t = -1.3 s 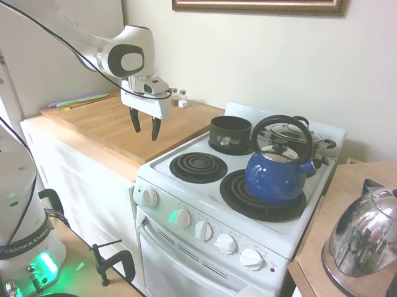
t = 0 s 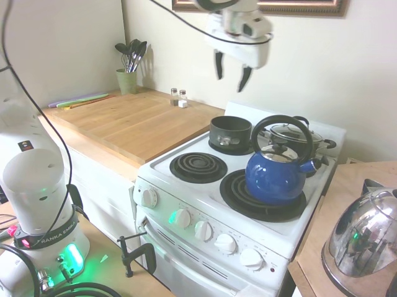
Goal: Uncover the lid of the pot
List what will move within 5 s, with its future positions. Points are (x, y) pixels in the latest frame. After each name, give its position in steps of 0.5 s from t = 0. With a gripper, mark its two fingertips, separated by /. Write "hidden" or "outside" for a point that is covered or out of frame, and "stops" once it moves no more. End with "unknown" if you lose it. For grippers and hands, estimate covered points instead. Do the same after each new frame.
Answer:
glass pot lid with black handle: (296, 132) (296, 132) (296, 132) (296, 132) (296, 132) (296, 132) (297, 131) (298, 127) (266, 87) (205, 78) (184, 92)
white gripper with black fingers: (220, 79)/(239, 92) (253, 87)/(271, 100) (279, 97)/(295, 111) (283, 112)/(298, 125) (288, 116)/(299, 124) (292, 119)/(299, 124) (294, 120)/(298, 123) (293, 116)/(296, 118) (261, 80)/(263, 81) (200, 71)/(203, 72) (181, 87)/(183, 87)

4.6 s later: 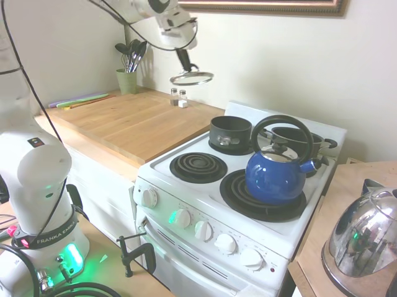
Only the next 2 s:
glass pot lid with black handle: (192, 77) (183, 96) (174, 116) stops
white gripper with black fingers: (187, 71)/(190, 71) (179, 91)/(181, 91) (171, 111)/(173, 111) (169, 111)/(172, 111) (166, 111)/(172, 113)

